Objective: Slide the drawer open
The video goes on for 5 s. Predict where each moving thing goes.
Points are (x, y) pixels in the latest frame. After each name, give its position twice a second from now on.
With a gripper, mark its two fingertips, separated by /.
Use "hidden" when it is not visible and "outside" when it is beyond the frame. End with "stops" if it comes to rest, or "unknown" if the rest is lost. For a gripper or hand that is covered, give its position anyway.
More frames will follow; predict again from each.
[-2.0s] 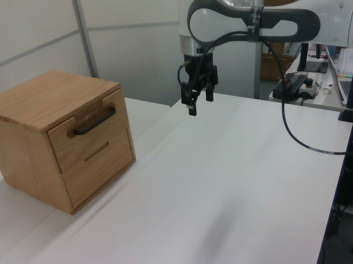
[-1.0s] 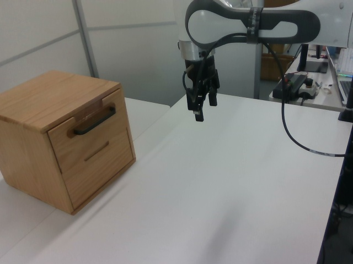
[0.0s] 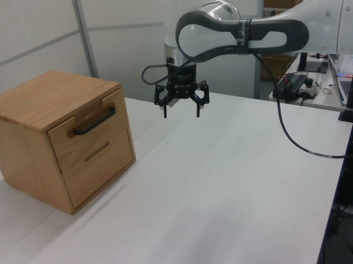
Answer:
wooden drawer with black handle: (65, 123) (65, 123) (65, 123) (65, 123) (65, 123) (65, 123) (66, 123) (69, 124) (70, 125) (75, 127) (84, 130)
gripper: (197, 116)/(167, 117) (178, 114)/(150, 105) (166, 118)/(141, 106) (137, 122)/(114, 107) (125, 131)/(104, 115) (117, 132)/(97, 115) (119, 130)/(105, 118) (113, 125)/(110, 122) (113, 125)/(112, 123) (119, 124)/(115, 121) (128, 127)/(125, 124)

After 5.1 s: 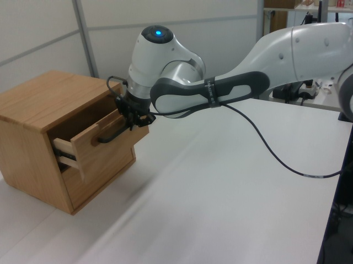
wooden drawer with black handle: (87, 130) (100, 135) (114, 140) (122, 143) stops
gripper: (131, 128)/(128, 125) (148, 134)/(144, 131) (164, 139)/(160, 136) (174, 141)/(169, 139) (179, 140)/(162, 133) (186, 132)/(155, 130) (199, 126)/(177, 139) (211, 120)/(200, 137) (215, 122)/(205, 140) (214, 119)/(204, 137) (214, 119)/(203, 137)

